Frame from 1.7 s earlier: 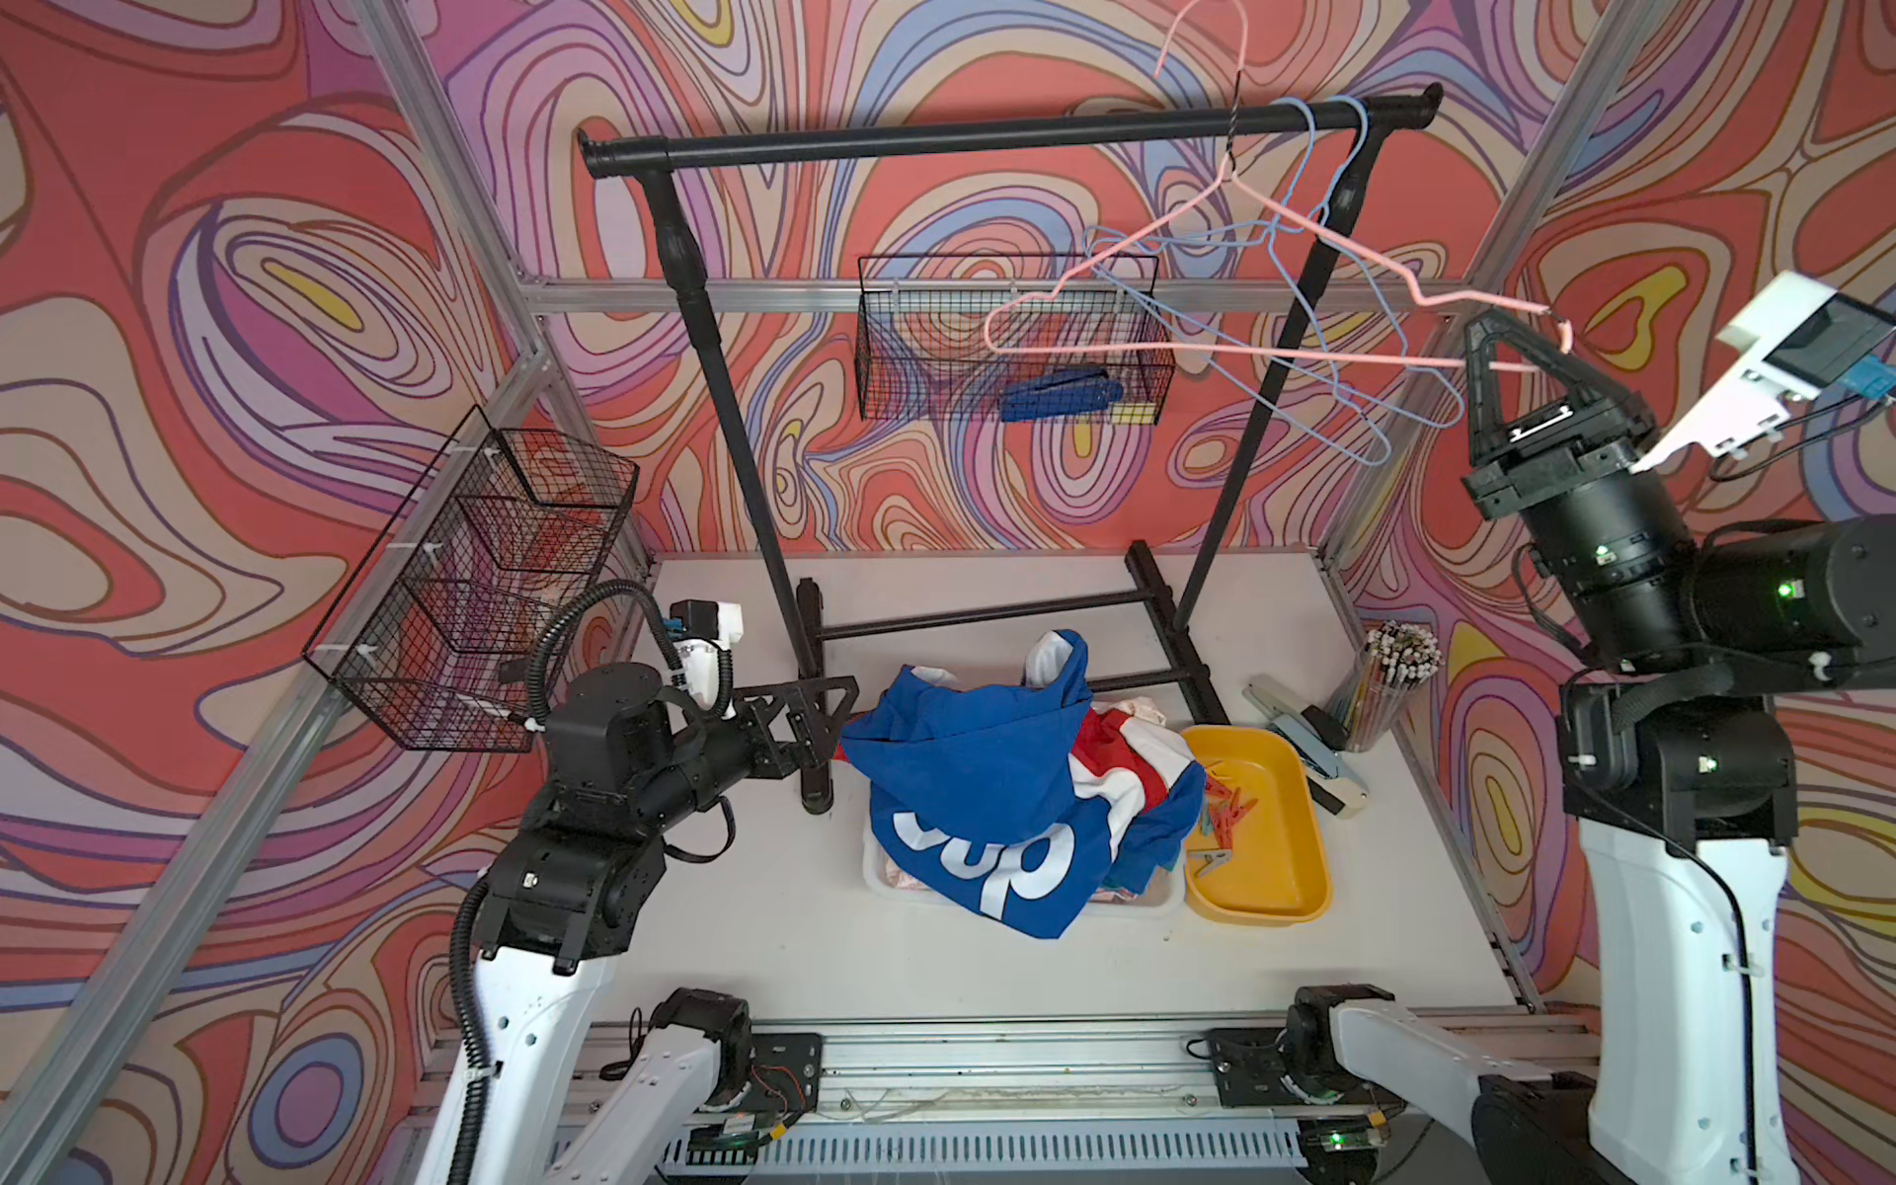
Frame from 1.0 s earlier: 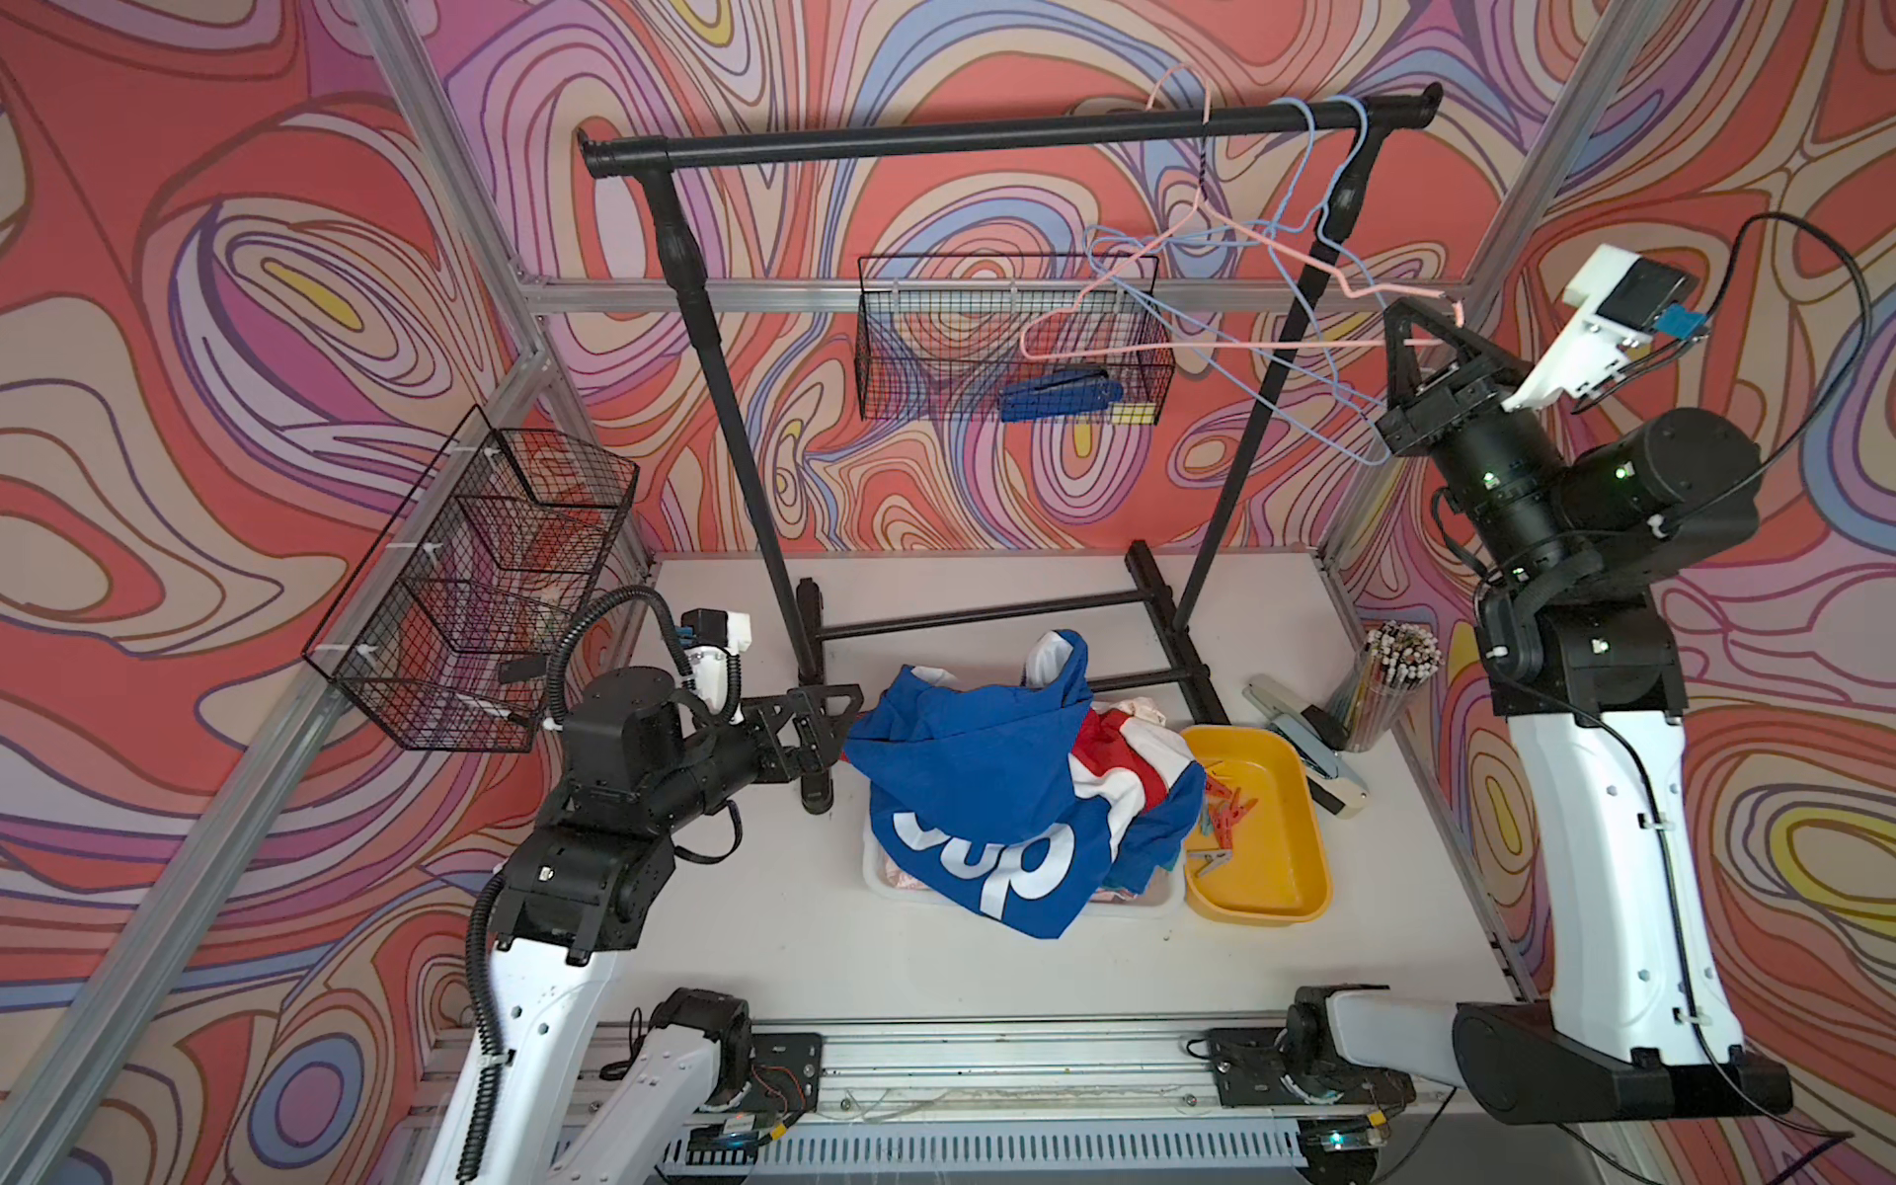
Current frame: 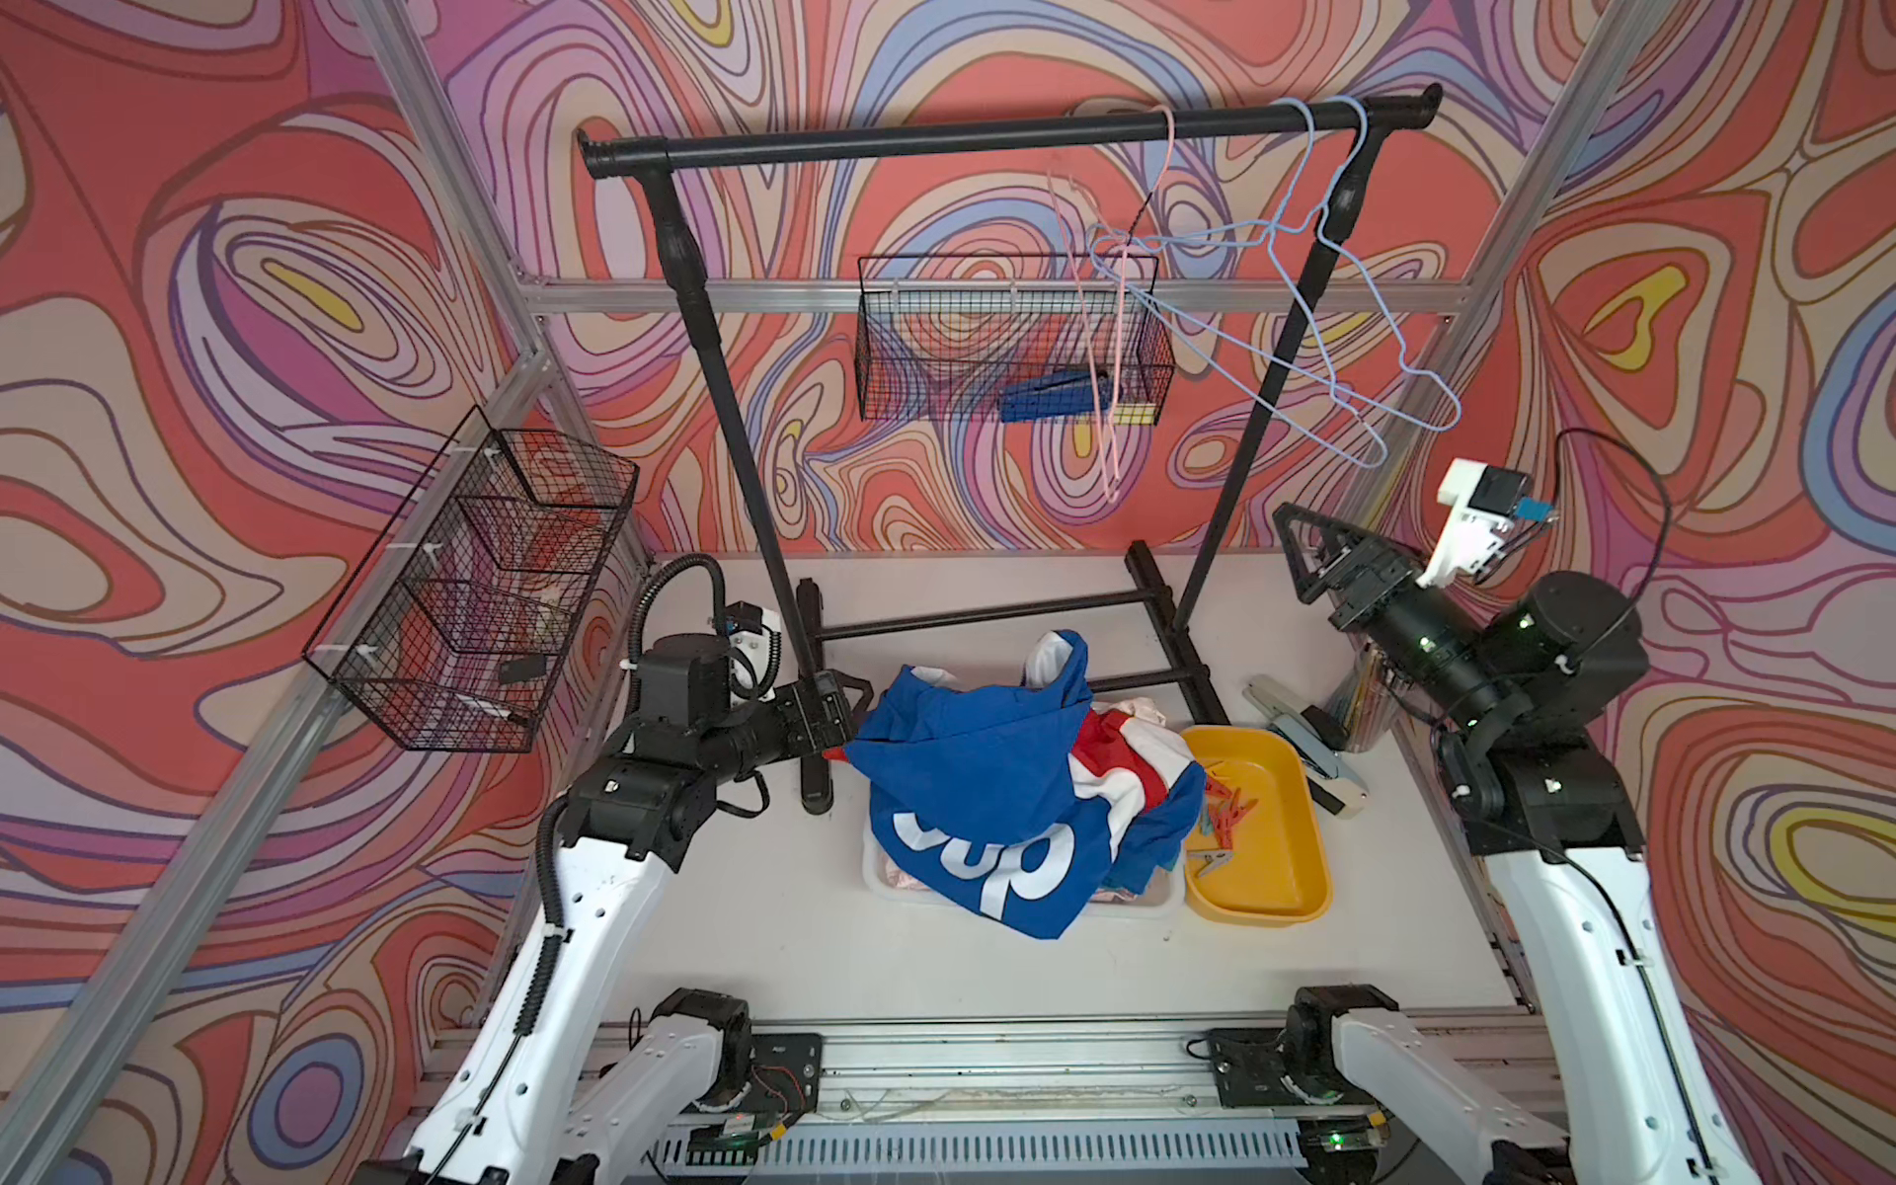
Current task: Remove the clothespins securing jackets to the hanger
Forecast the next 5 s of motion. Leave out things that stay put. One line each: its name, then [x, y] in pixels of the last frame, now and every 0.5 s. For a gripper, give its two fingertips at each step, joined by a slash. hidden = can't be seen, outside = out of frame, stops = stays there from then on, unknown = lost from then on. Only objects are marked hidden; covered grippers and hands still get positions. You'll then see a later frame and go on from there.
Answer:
pink plastic hanger: [1126, 317] [1154, 318] [1183, 319] [1191, 320] [1108, 318] [1155, 323] stops
blue jacket with white lettering: [1016, 785] [1018, 790] [1020, 796] [1022, 800] [1015, 783] [1011, 760] [1013, 753] [1013, 761] [1008, 770] [999, 754] [998, 751]
white bin of clothes: [1022, 806] [1022, 806] [1022, 806] [1022, 806] [1025, 798] [1028, 772] [1028, 767] [1028, 767] [1028, 767] [1020, 751] [1023, 750]
robot's left gripper: [804, 706]/[869, 688] [839, 725]/[906, 709] [894, 737]/[948, 736] [979, 769]/[982, 769] [982, 779]/[984, 779] [975, 755]/[977, 754] [972, 751]/[974, 751] [971, 752]/[973, 751] [972, 752]/[974, 752] [964, 737]/[967, 736] [914, 759]/[944, 747]
robot's right gripper: [1282, 501]/[1324, 516] [1192, 674]/[1228, 705] [1133, 756]/[1166, 780] [1075, 754]/[1095, 766] [1027, 744]/[1048, 755] [1017, 708]/[1050, 718] [1068, 642]/[1116, 655] [996, 607]/[1025, 611] [1008, 703]/[1016, 705] [988, 691]/[994, 692] [991, 693]/[996, 694]

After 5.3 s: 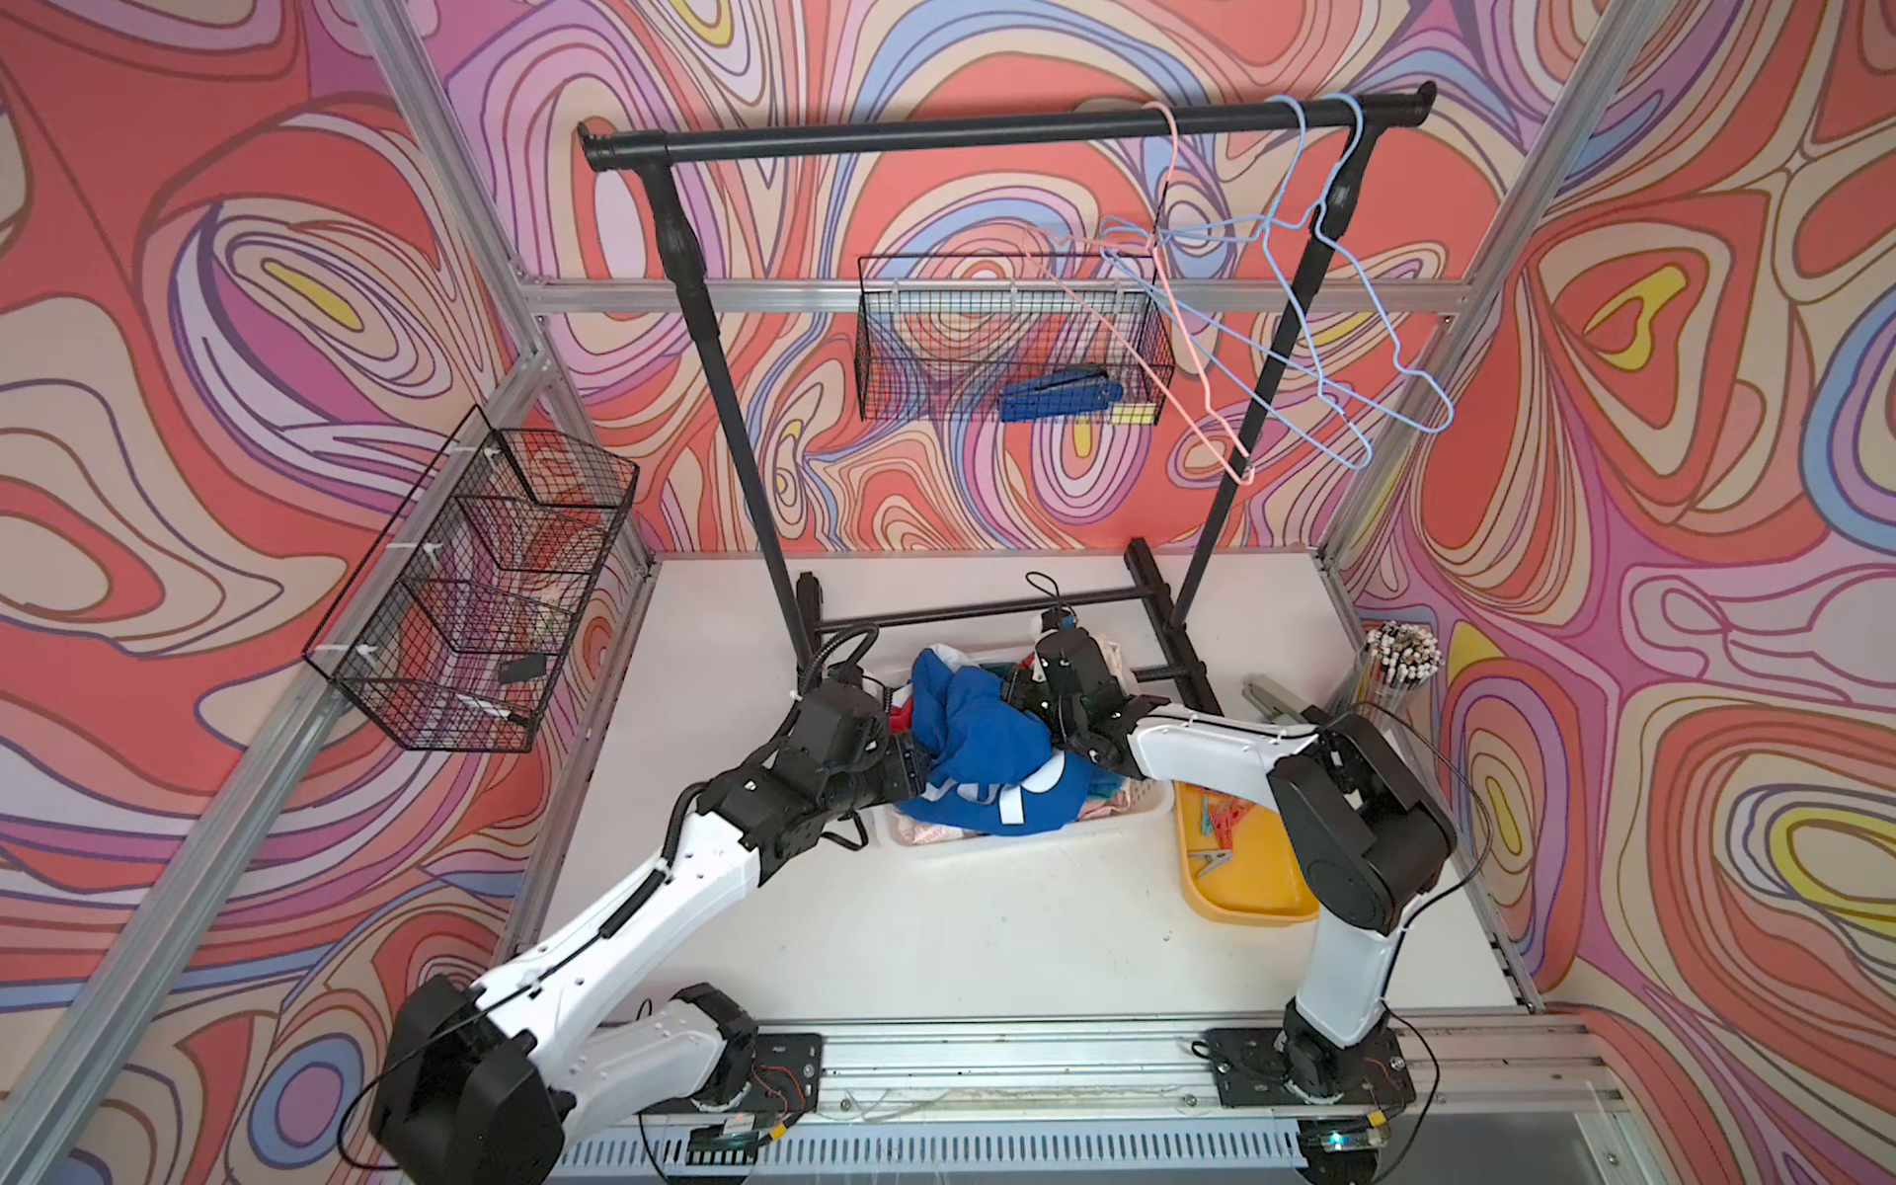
pink plastic hanger: [1170, 320] [1159, 320] [1149, 320] [1139, 320] [1135, 320] [1129, 320] [1126, 320] [1139, 320] [1147, 320] stops
robot's left gripper: [888, 762]/[928, 753] [910, 709]/[953, 703] [951, 735]/[984, 732] [959, 752]/[992, 751] [963, 752]/[996, 750] [956, 725]/[998, 724] [882, 659]/[960, 672] [749, 732]/[836, 730] [698, 742]/[777, 724] [701, 739]/[777, 726] [710, 723]/[783, 714]
robot's right gripper: [993, 689]/[1001, 692] [1006, 680]/[1034, 684] [1026, 648]/[1065, 653] [1064, 679]/[1091, 684] [1063, 694]/[1089, 701] [1093, 620]/[1137, 631] [1126, 639]/[1200, 652] [1188, 682]/[1268, 697] [1213, 681]/[1291, 697] [1198, 692]/[1273, 701] [1197, 691]/[1269, 695]

